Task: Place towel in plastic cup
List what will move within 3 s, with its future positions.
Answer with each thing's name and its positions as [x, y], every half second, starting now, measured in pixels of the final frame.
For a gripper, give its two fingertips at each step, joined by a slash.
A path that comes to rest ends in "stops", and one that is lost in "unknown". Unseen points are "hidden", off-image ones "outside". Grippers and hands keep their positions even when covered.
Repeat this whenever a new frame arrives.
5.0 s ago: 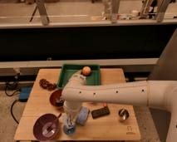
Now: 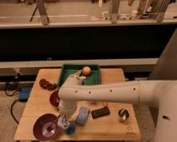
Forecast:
small grey-blue towel: [64, 123] [63, 122] [64, 122] [65, 123] [69, 127] [71, 129] [69, 129]
robot gripper: [63, 123]/[65, 123] [62, 123]/[65, 123] [62, 123]/[65, 123] [64, 124]/[66, 124] [67, 127]/[70, 128] [69, 128]/[72, 128] [64, 127]/[76, 128]

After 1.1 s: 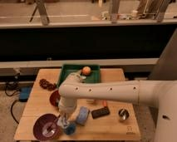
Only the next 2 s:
small grey-blue towel: [64, 122] [65, 124] [69, 128] stops
robot gripper: [62, 123]/[65, 123] [64, 124]/[66, 125] [68, 128]/[70, 128] [68, 128]/[73, 128] [64, 127]/[76, 128]

